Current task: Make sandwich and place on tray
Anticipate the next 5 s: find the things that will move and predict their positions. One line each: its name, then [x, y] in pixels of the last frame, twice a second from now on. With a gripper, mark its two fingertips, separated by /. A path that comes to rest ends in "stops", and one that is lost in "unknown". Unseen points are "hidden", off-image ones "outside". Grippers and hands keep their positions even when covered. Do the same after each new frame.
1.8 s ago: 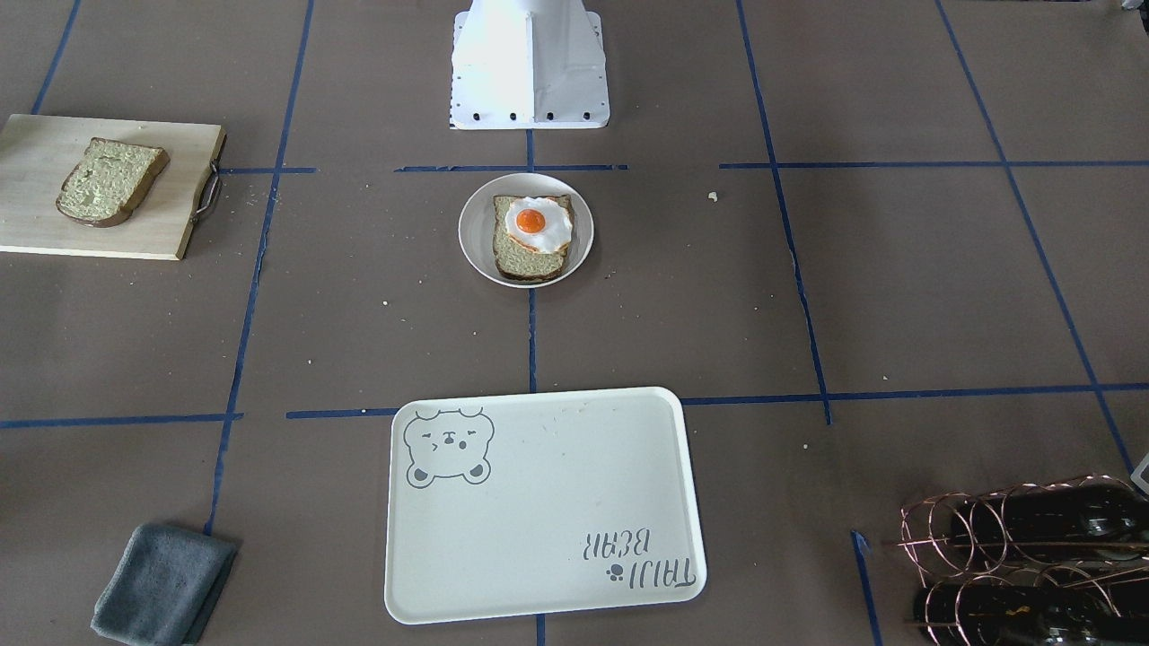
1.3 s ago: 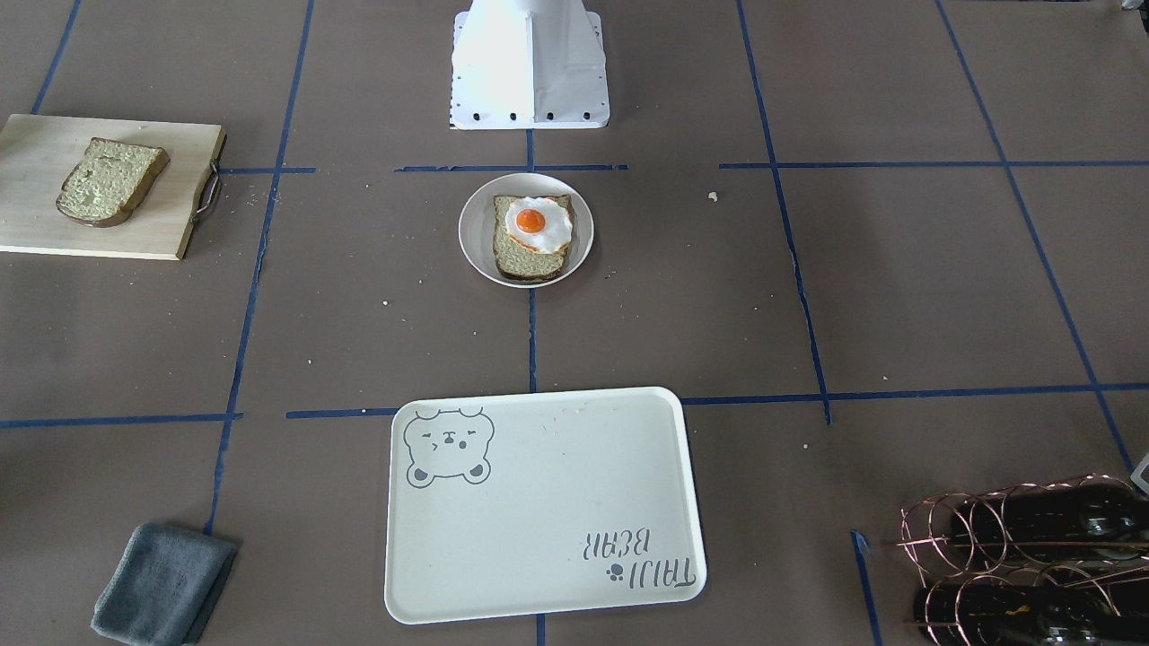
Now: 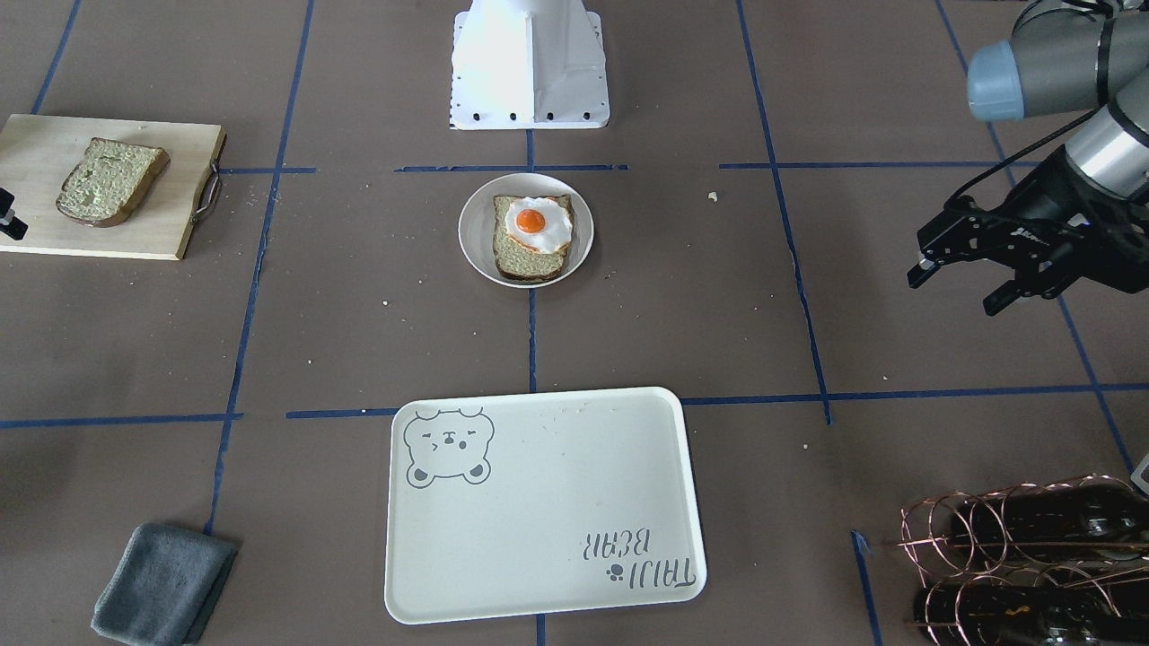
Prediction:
plain bread slice: [111, 181] [111, 181] [111, 181] [110, 181] [110, 181] [104, 180] [112, 181] [141, 186] [167, 193] [247, 216] [354, 246]
robot's left gripper: [983, 309]/[914, 283] [870, 300]/[807, 279] [824, 295]/[763, 275] [821, 295]/[759, 275] [820, 295]/[758, 275] [820, 296]/[758, 275] [821, 296]/[759, 276] [822, 297]/[760, 277] [822, 299]/[761, 280] stops
robot's right gripper: [14, 234]/outside [44, 203]/outside [77, 182]/[20, 180] [82, 180]/[27, 180] [93, 175]/[43, 176] [85, 178]/[64, 178] [81, 178]/[74, 178] [99, 177]/[94, 178] [135, 195]/[132, 196] [187, 219]/[185, 220] [314, 230]/[312, 231]

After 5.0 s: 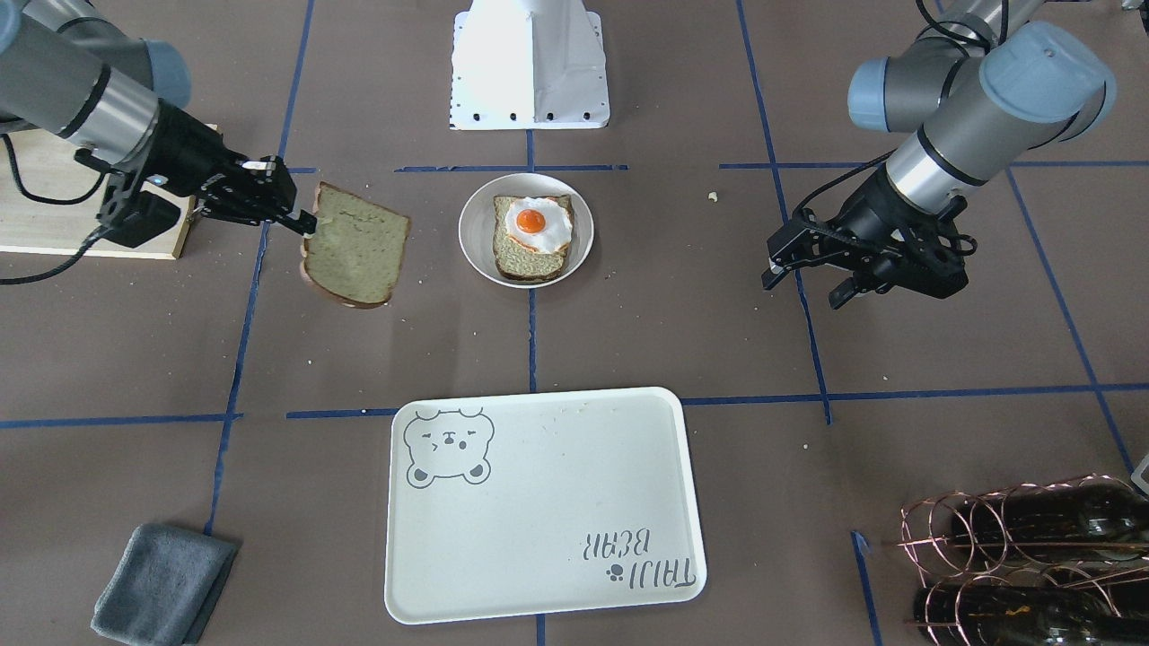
plain bread slice: [354, 246] [489, 218] [521, 219] [539, 224] stops
robot's left gripper: [826, 303]/[765, 285] [827, 304]/[767, 286] [826, 303]/[766, 285] [826, 304]/[765, 287] [805, 302]/[745, 286] [724, 279]/[666, 268] [654, 241]/[600, 238] [614, 224]/[584, 222] [600, 228]/[571, 225] [588, 229]/[574, 228] [579, 229]/[575, 229]
robot's right gripper: [314, 230]/[312, 231] [464, 201]/[461, 202] [508, 201]/[506, 202] [505, 213]/[500, 215] [504, 222]/[471, 231] [446, 257]/[387, 259] [361, 268]/[291, 269] [300, 278]/[227, 281] [283, 278]/[209, 280] stops

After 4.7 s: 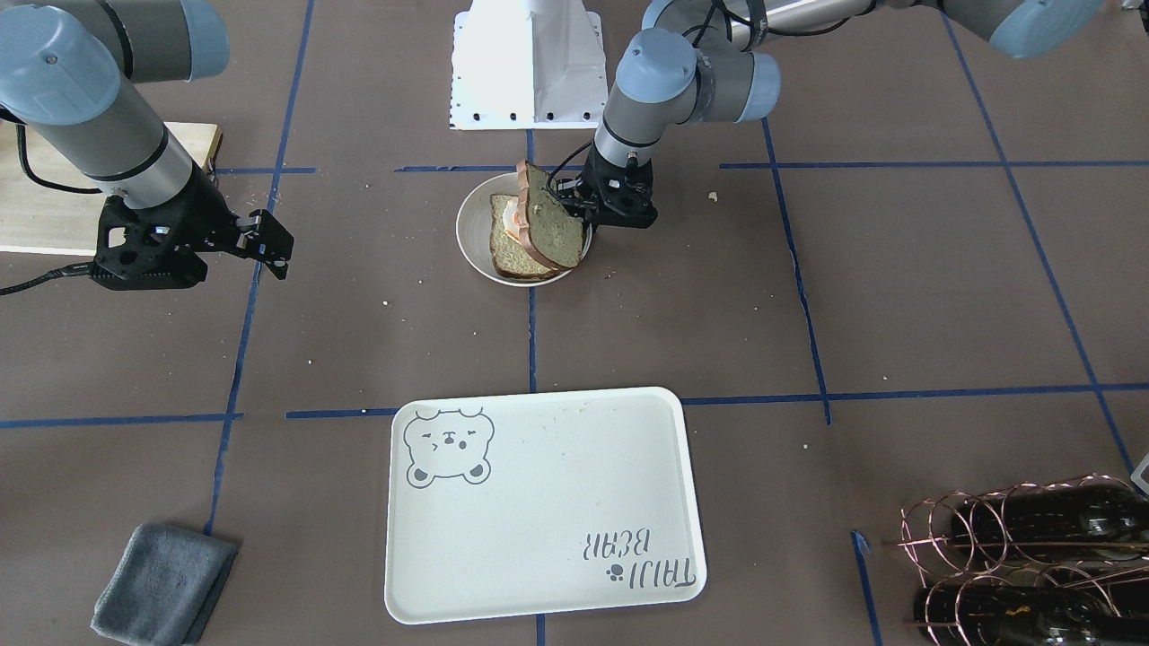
plain bread slice: [549, 219] [538, 228] [537, 239] [544, 251] [552, 334] [561, 421] [561, 475] [550, 487] stops
round white plate: [524, 230] [522, 232] [526, 241] [534, 252] [540, 338] [545, 427] [545, 482] [540, 493] stops
dark-crusted bread slice: [528, 237] [527, 239] [531, 248] [540, 260] [545, 342] [550, 428] [550, 480] [544, 490] stops
robot's left gripper: [582, 229]/[575, 229] [578, 228]/[575, 228] [586, 235]/[583, 235] [597, 243]/[595, 242] [611, 288]/[609, 288] [603, 370]/[601, 371] [591, 428]/[589, 430] [586, 430]/[583, 434] [658, 379]/[624, 398] [797, 342]/[737, 348] [1019, 347]/[937, 339]
robot's right gripper: [277, 275]/[202, 277] [274, 276]/[199, 277] [269, 277]/[195, 279] [240, 280]/[163, 282] [159, 284]/[77, 292] [96, 290]/[10, 300] [45, 285]/outside [17, 287]/outside [4, 288]/outside outside outside

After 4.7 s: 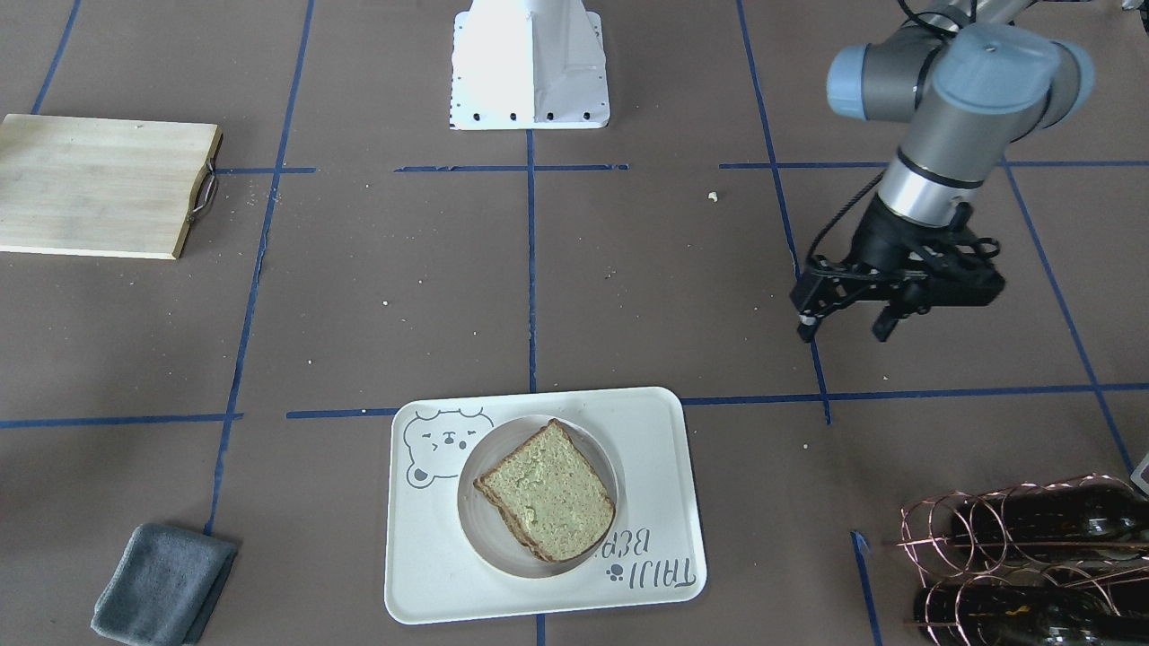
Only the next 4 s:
robot's left gripper: [892, 339]/[821, 338] [1101, 339]/[1013, 327] outside outside outside outside stops

